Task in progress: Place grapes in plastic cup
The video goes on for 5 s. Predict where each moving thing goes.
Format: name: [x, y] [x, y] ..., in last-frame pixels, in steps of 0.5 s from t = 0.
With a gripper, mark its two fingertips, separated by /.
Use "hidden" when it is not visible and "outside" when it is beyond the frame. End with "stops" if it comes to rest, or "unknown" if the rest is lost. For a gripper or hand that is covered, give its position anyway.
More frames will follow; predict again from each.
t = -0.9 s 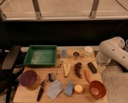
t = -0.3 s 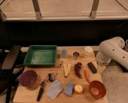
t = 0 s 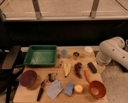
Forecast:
bunch of dark red grapes: [78, 69] [78, 69] [78, 69] [78, 69] [78, 69] [78, 69] [78, 69] [79, 68] [80, 65] [80, 58] [75, 47]
robot's right gripper: [98, 72]/[95, 61] [98, 72]/[95, 61] [98, 72]/[95, 61] [96, 71]/[91, 59] [87, 69]/[80, 59] [82, 69]/[75, 60] [83, 72]/[77, 64] [81, 71]/[78, 67] [81, 65]/[81, 65] [82, 57]/[81, 56] [75, 42]/[75, 42]

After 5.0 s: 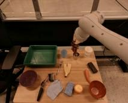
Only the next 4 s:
bunch of dark red grapes: [75, 47] [69, 44] [65, 44] [64, 45] [64, 46] [64, 47] [64, 49] [63, 51] [64, 52]
robot's right gripper: [75, 42]/[75, 42] [68, 37]/[68, 36] [65, 41]/[65, 40] [64, 41]/[63, 40] [64, 42]/[63, 41] [64, 43]/[64, 42] [64, 46]/[63, 44] [65, 51]/[61, 43] [66, 53]/[61, 43]

